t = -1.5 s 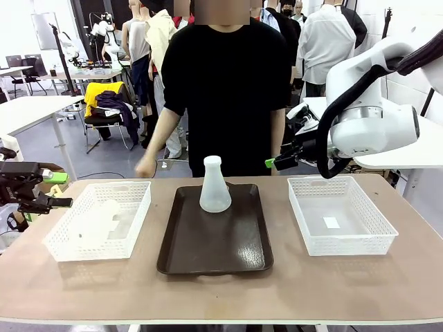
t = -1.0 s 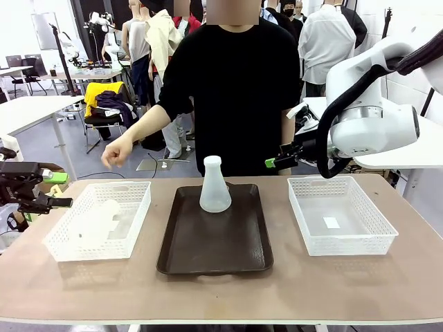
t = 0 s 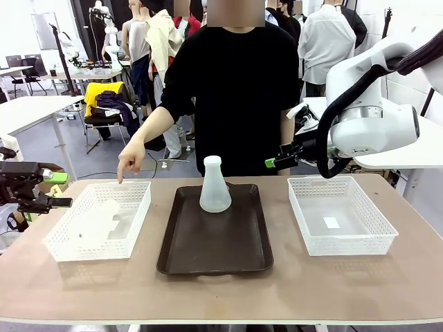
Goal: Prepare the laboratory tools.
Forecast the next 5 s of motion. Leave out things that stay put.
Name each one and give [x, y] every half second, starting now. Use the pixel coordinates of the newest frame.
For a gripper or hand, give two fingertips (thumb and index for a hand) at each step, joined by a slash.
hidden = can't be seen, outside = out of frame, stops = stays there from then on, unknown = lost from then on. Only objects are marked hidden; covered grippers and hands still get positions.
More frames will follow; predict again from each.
hand on the left: [134, 170]/[120, 183] [137, 170]/[122, 181] [139, 170]/[124, 180] [142, 170]/[126, 180] [143, 170]/[127, 180] [145, 170]/[128, 181] [144, 168]/[126, 179] [145, 163]/[128, 175] [147, 160]/[130, 170] [175, 160]/[164, 167] [195, 181]/[189, 187]
robot's left gripper: [67, 180]/[72, 202] [71, 165]/[63, 181] [78, 176]/[52, 176] [87, 192]/[58, 190] [94, 195]/[65, 195] [95, 194]/[66, 194] [108, 186]/[81, 182] [118, 196]/[93, 193] [122, 204]/[96, 204] [120, 210]/[94, 210] [120, 211]/[95, 212]

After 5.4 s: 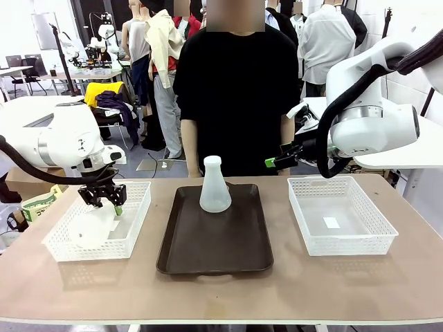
large translucent conical flask: [94, 225] [94, 225] [94, 225] [95, 221] [96, 211] [97, 201] [96, 185] [92, 173] [87, 175] [92, 173] [122, 161]
hand on the left: [197, 181]/[192, 187] [197, 181]/[192, 187] [197, 180]/[192, 187] [196, 180]/[191, 187] [195, 179]/[190, 186] [194, 179]/[190, 186] [195, 178]/[190, 185] [200, 176]/[197, 184] [200, 174]/[196, 183] [195, 175]/[192, 183] [185, 177]/[182, 184]
hand on the right: [278, 175]/[282, 183] [278, 175]/[282, 183] [278, 175]/[282, 183] [275, 174]/[279, 182] [269, 172]/[273, 179] [264, 170]/[267, 177] [249, 148]/[251, 157] [232, 157]/[230, 171] [231, 168]/[231, 185] [232, 167]/[233, 185] [237, 174]/[239, 195]
robot's left gripper: [120, 214]/[103, 214] [120, 215]/[106, 215] [119, 215]/[106, 215] [119, 215]/[106, 215] [119, 215]/[106, 215] [125, 202]/[112, 200] [127, 173]/[114, 171] [127, 158]/[114, 155] [121, 160]/[108, 157] [122, 160]/[109, 157] [153, 144]/[142, 139]

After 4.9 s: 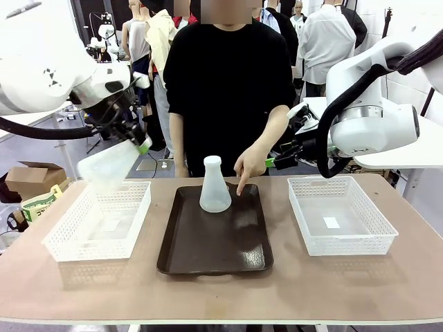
large translucent conical flask: [111, 164] [164, 148] [181, 151] [179, 158] [190, 173] [203, 192] [208, 202] [213, 212] [212, 217] [212, 221] [212, 221]
hand on the left: [187, 177]/[183, 184] [178, 179]/[175, 185] outside outside outside outside outside outside outside outside outside
hand on the right: [237, 174]/[239, 195] [237, 175]/[239, 196] [235, 174]/[236, 194] [232, 174]/[233, 193] [234, 171]/[234, 188] [241, 169]/[241, 184] [250, 171]/[251, 182] [258, 173]/[260, 181] outside outside outside
robot's left gripper: [142, 152]/[130, 147] [194, 123]/[186, 118] [203, 118]/[205, 111] [197, 134]/[201, 128] [203, 145]/[207, 138] [222, 181]/[225, 170] [224, 194]/[228, 182] [221, 196]/[224, 185] [219, 201]/[223, 189] [215, 207]/[221, 189] [213, 209]/[220, 192]

